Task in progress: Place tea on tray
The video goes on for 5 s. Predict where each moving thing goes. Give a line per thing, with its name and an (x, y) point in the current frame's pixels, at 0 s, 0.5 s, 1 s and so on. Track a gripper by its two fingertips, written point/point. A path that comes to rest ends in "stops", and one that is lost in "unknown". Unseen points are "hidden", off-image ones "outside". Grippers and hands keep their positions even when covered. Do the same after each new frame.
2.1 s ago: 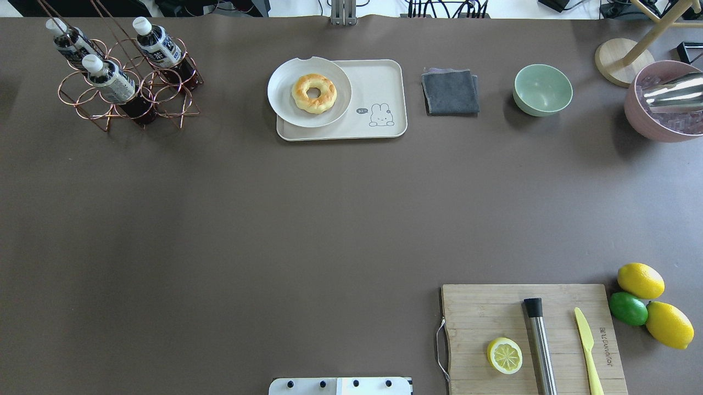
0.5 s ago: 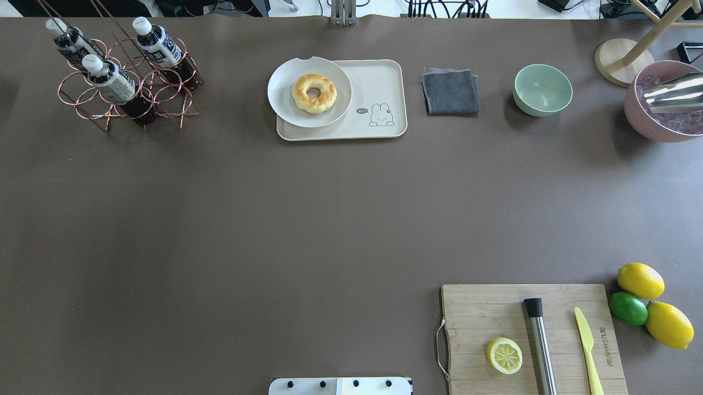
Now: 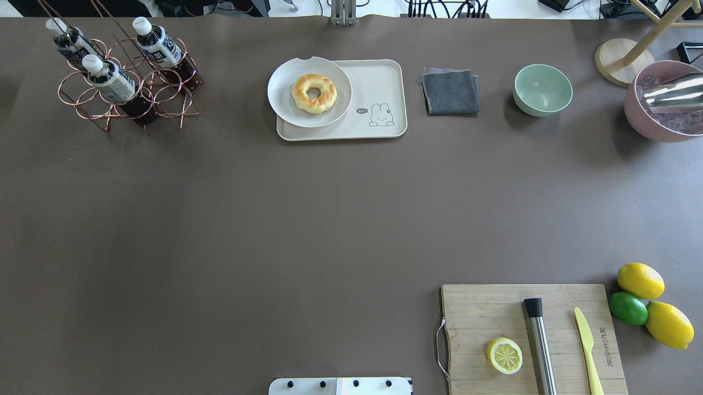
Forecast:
robot's left gripper: outside outside outside outside outside outside outside/(17, 74) (29, 54)/(73, 66) (36, 54)/(82, 64) (66, 63)/(113, 70) (75, 61)/(120, 68)

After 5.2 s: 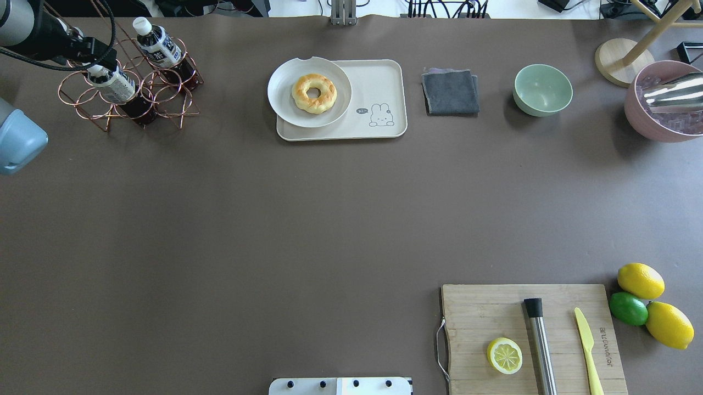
dark tea bottle with white cap: (121, 92) (121, 92) (121, 92) (121, 91) (113, 81) (97, 62) (74, 41) (92, 52) (137, 84) (192, 113) (266, 150)
robot's left gripper: (77, 61)/(122, 67) (82, 62)/(119, 67) (86, 64)/(114, 68) (90, 64)/(110, 67) (86, 53)/(101, 55) (59, 18)/(76, 20) outside (45, 2)/(67, 3) (137, 68)/(158, 68) (226, 107)/(247, 106) (306, 156)/(326, 154)

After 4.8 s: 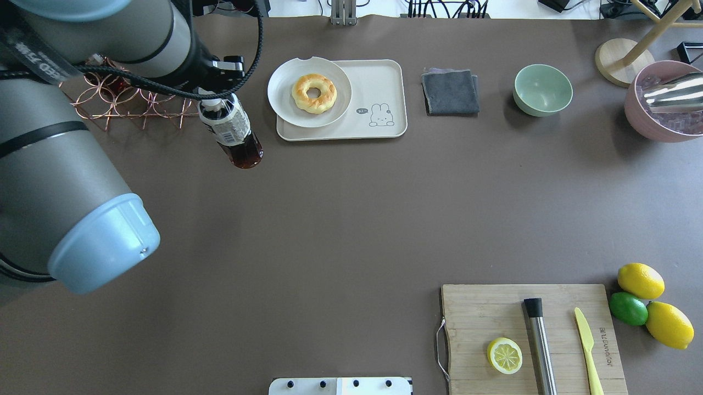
dark tea bottle with white cap: (231, 129) (313, 179) (347, 214) stops
robot's left gripper: (274, 134)/(295, 132) (329, 182)/(349, 180) (341, 199)/(360, 199) (345, 200)/(364, 199) (342, 201)/(361, 200) (342, 200)/(360, 199) (338, 198)/(357, 198) (321, 192)/(368, 191) (302, 177)/(355, 176) (252, 123)/(305, 124) (177, 122)/(226, 122)

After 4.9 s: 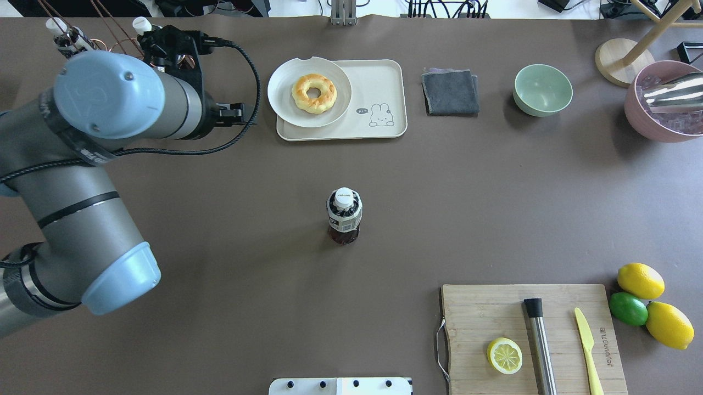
robot's left gripper: (192, 121)/(242, 121) (58, 91)/(109, 102) outside outside outside outside stops
robot's right gripper: outside outside outside (675, 68)/outside (540, 66)/(590, 67) (451, 86)/(503, 92) (381, 136)/(435, 141) (330, 175)/(385, 177) (319, 187)/(372, 188) (317, 197)/(369, 196) (322, 197)/(367, 196)

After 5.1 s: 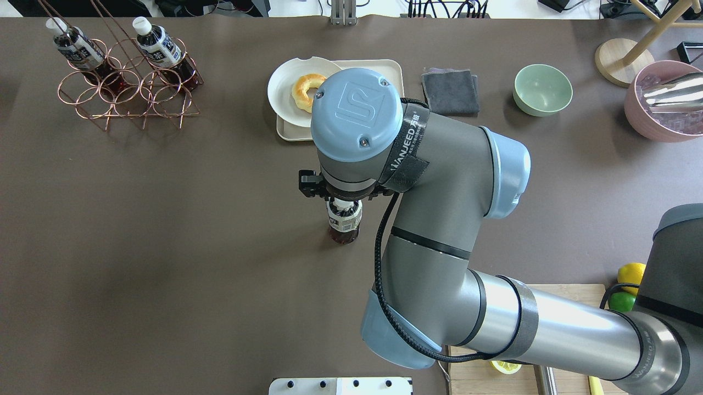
dark tea bottle with white cap: (345, 216) (345, 216) (345, 216) (345, 214) (346, 212) (356, 181) (370, 141) (385, 100) (398, 74) (386, 72) (385, 74)
robot's right gripper: (324, 197)/(365, 196) (331, 194)/(362, 194) (329, 195)/(359, 195) (329, 197)/(356, 196) (333, 195)/(352, 195) (343, 161)/(362, 161) (362, 83)/(381, 84) (394, 40)/(411, 39) (387, 30)/(403, 30) (376, 44)/(392, 44) (377, 47)/(392, 47)

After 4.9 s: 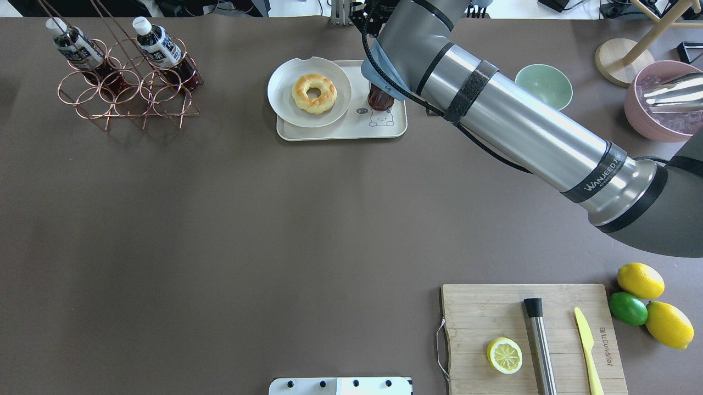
robot's right gripper: (377, 47)/(392, 47) (377, 49)/(400, 49) (366, 37)/(409, 38) (372, 28)/(421, 30) (485, 78)/(541, 72) (666, 135)/outside outside outside outside outside outside

